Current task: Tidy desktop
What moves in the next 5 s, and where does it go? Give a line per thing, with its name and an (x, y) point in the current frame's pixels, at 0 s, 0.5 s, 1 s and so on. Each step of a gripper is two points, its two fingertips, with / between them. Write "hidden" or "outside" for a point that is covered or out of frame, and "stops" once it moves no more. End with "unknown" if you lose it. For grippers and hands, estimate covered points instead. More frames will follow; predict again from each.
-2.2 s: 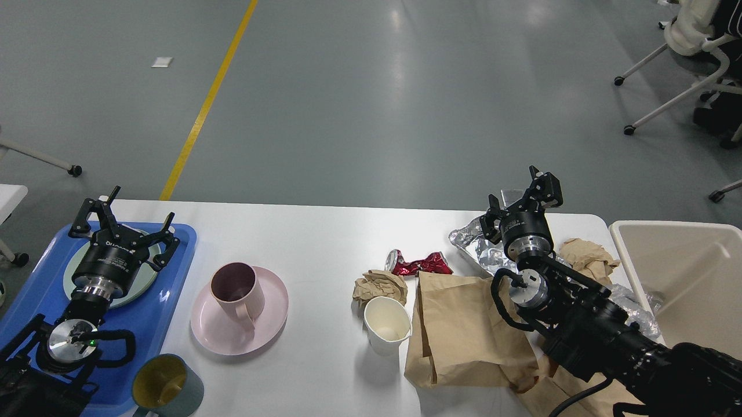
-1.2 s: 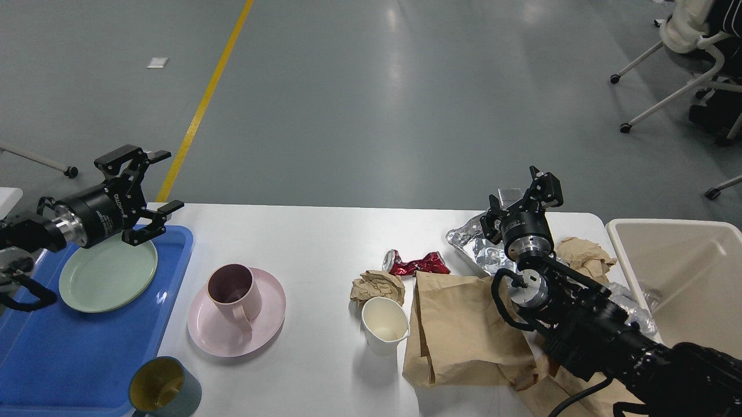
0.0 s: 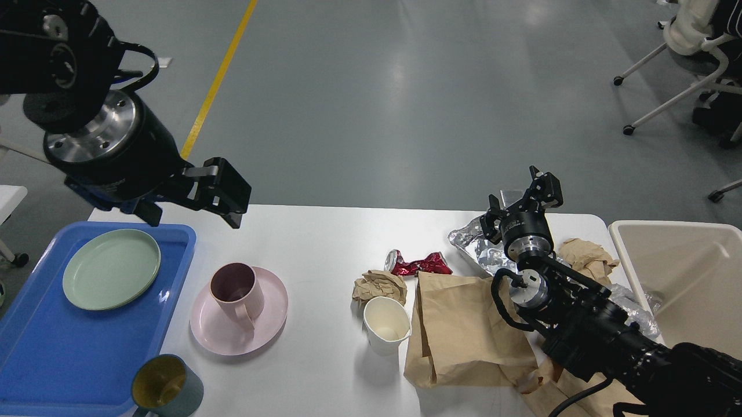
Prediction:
teal mug: (166, 388) (166, 388) (166, 388) (166, 388) (166, 388) (168, 387) (157, 362) (116, 312) (63, 294) (14, 332) (13, 351)
robot's left gripper: (231, 221)/(157, 220) (204, 238)/(127, 247) (161, 284)/(97, 293) (152, 364)/(102, 369) (167, 379)/(127, 382) (151, 386)/(151, 386) (140, 377)/(140, 377) (97, 284)/(97, 284) (6, 295)/(6, 295) outside outside

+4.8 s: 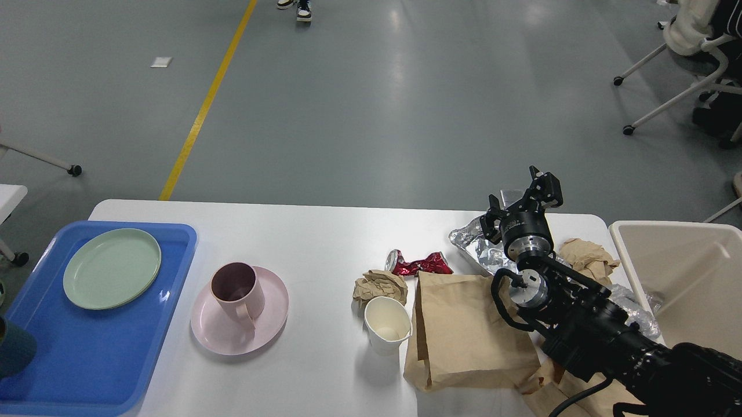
teal mug: (5, 349) (24, 353) stops
robot's left gripper: outside (3, 333)/outside (10, 325)/outside (33, 308)/outside (151, 220)/(94, 231) (252, 214)/(190, 219) (255, 223)/(191, 234) (229, 277)/(184, 297) (216, 286)/(177, 306) (231, 288)/(194, 307) (225, 300)/(216, 304)

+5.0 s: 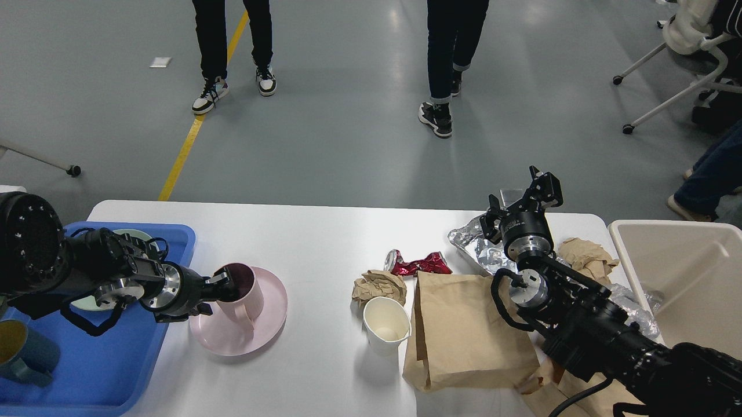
pink mug: (235, 294) (233, 298) (209, 282) (188, 271) (141, 301) (94, 338) (97, 340) stops
robot's left gripper: (225, 299)/(216, 304) (215, 307)/(215, 307) (184, 281)/(184, 281) (161, 270)/(161, 270) (102, 313)/(102, 313) (68, 344)/(68, 344) (81, 340)/(50, 347) (94, 332)/(46, 347) (70, 322)/(6, 338) (171, 246)/(101, 250) (241, 243)/(170, 248)

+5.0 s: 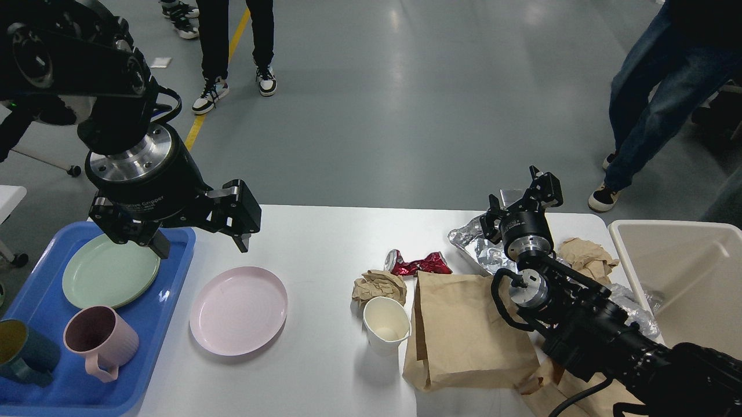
pink plate: (238, 310) (238, 310) (238, 310) (238, 310) (238, 310) (240, 312) (248, 317) (253, 305) (247, 245) (220, 211) (95, 213)
robot's left gripper: (241, 244)/(169, 249) (198, 250)/(144, 275) (207, 303)/(169, 333) (211, 319)/(182, 340) (206, 331)/(194, 340) (202, 342)/(202, 342) (209, 339)/(209, 339) (209, 327)/(209, 327) (187, 259)/(187, 259) (134, 231)/(134, 231) (46, 252)/(46, 252)

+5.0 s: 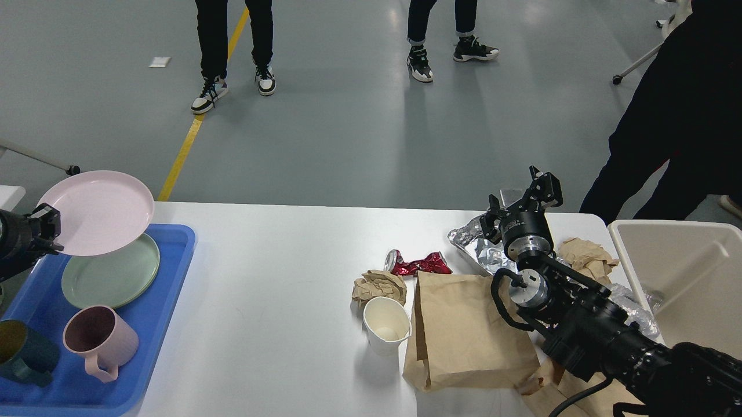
pink plate: (95, 213) (98, 235) (104, 261) (109, 268) stops
robot's left gripper: (46, 252)/(46, 252) (59, 282)/(59, 282) (67, 271)/(40, 302) (63, 258)/(29, 298) (98, 148)/(120, 192) (88, 165)/(142, 183) (116, 194)/(169, 208) (105, 185)/(160, 195) (136, 196)/(186, 215) stops

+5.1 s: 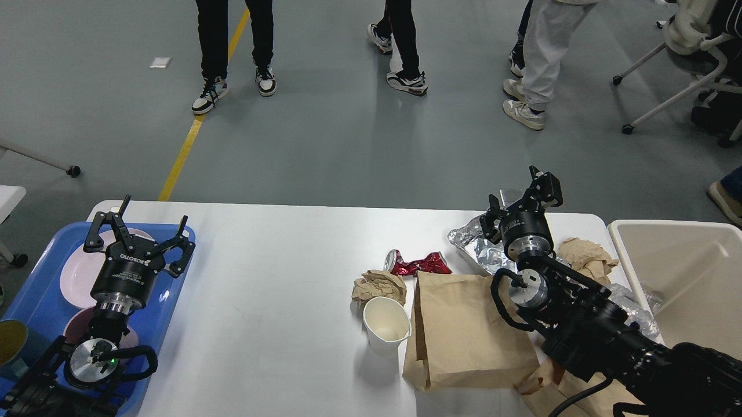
robot's right gripper: (529, 165)/(492, 192) (529, 165)/(493, 192) (585, 158)/(547, 185) (588, 172)/(551, 199) (583, 156)/(546, 186) (579, 112)/(553, 153) (492, 113)/(518, 151) (557, 265)/(624, 276) (596, 286)/(673, 301) (612, 326)/(676, 358) (652, 357)/(702, 358)

